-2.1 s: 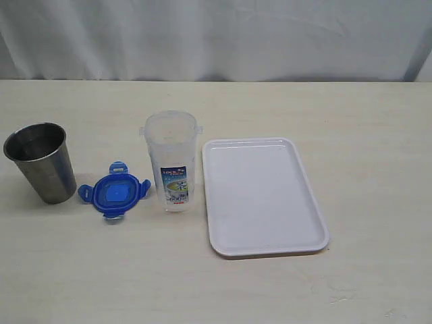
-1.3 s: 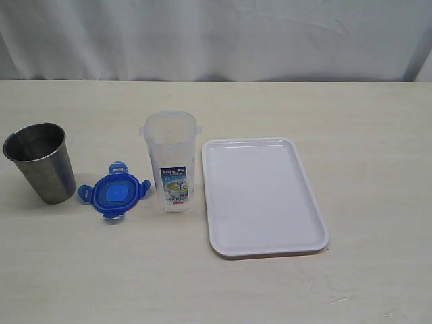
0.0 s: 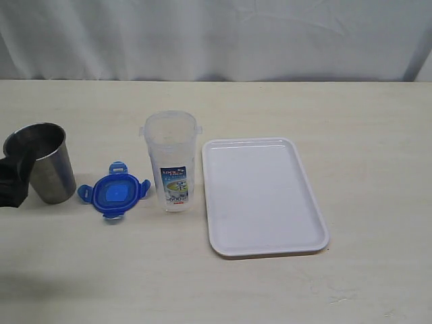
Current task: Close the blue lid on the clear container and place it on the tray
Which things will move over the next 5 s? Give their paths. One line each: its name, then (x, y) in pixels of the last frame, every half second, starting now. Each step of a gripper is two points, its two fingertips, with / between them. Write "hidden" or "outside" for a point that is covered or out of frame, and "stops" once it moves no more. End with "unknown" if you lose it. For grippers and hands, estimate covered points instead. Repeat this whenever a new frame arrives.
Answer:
stainless steel cup: (43, 163) (43, 162) (45, 161) (45, 161) (45, 161) (45, 161) (45, 161) (45, 160) (47, 160) (51, 159) (55, 146)
robot's left gripper: outside/(34, 143) (5, 147)/(66, 160) (17, 154)/(74, 166) (22, 160)/(77, 172) (28, 156)/(81, 166) (30, 156)/(83, 166) (30, 155)/(83, 164) (33, 155)/(84, 165) (42, 156)/(82, 165) (47, 157)/(86, 166) (40, 141)/(82, 151)

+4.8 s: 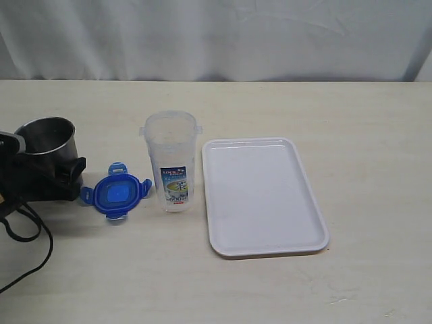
stainless steel cup: (50, 156) (63, 132) (77, 107) (91, 87) (110, 85) (120, 85) (124, 88) (127, 90) (128, 91) stops
robot's left gripper: (43, 151)/(84, 161) (34, 126)/(77, 135) (51, 98)/(91, 109) (93, 79)/(131, 96) (109, 77)/(146, 99) (114, 75)/(148, 105) (118, 75)/(150, 109) (122, 72)/(149, 112) (123, 70)/(148, 114) stops

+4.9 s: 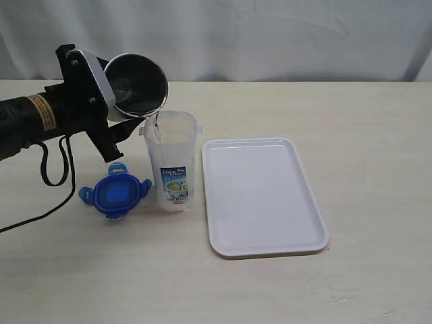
stainless steel cup: (130, 94) (128, 94) (126, 93) (124, 93) (90, 65) (85, 75) (90, 91) stops
robot's left gripper: (126, 68)/(147, 115) (126, 68)/(146, 116) (126, 68)/(146, 116) (118, 81)/(148, 116) (68, 51)/(107, 60) (78, 69)/(112, 75) (83, 90)/(115, 95) (81, 87)/(118, 93) (77, 95)/(117, 101) (74, 103)/(115, 109) (78, 113)/(118, 118)

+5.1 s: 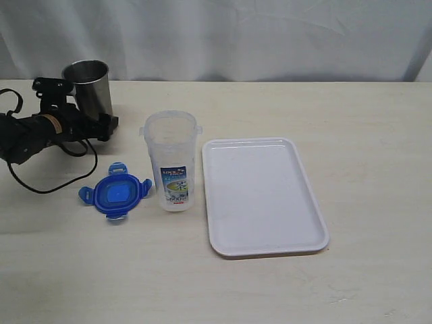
robot's left gripper: (77, 115)/(117, 120) (71, 122)/(111, 125) (47, 111)/(92, 111) (5, 130)/(62, 130) (27, 164)/(66, 161) (43, 192)/(82, 184) (73, 204)/(106, 196) (77, 197)/(109, 189) (79, 197)/(107, 190) (86, 196)/(105, 191) (86, 197)/(104, 192)

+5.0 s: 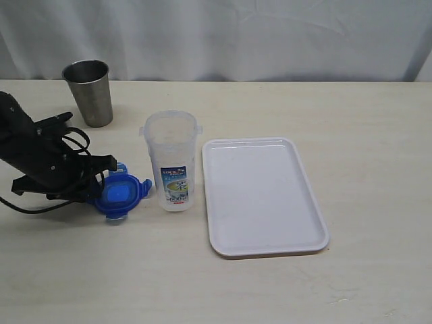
blue lid: (116, 192) (115, 194) (118, 196) (118, 196) (119, 196) (119, 196) (119, 196) (119, 196) (120, 196) (117, 200) (113, 206)
robot's left gripper: (86, 197)/(104, 192) (84, 197)/(103, 193) (84, 199)/(102, 195) (78, 201)/(109, 196) (75, 201)/(105, 197) (77, 200)/(100, 195) (79, 198)/(102, 193) (80, 198)/(102, 193) (81, 198)/(101, 194) (89, 196)/(95, 194) (82, 200)/(89, 199)

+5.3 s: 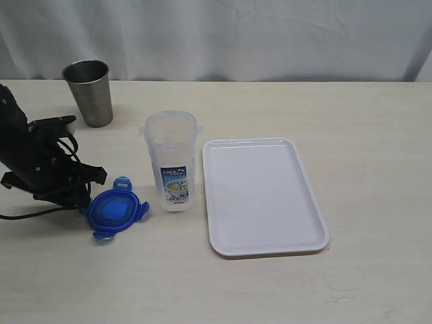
blue lid: (113, 209) (115, 209) (116, 210) (117, 210) (110, 190) (102, 164) (115, 116) (129, 69) (137, 41) hidden hidden
robot's left gripper: (77, 202)/(92, 201) (80, 201)/(101, 199) (78, 208)/(99, 207) (80, 205)/(100, 203) (89, 202)/(94, 202) (85, 148)/(89, 148) (103, 99)/(107, 101) (83, 54)/(88, 57) (141, 26)/(144, 32) (158, 3)/(159, 10) outside

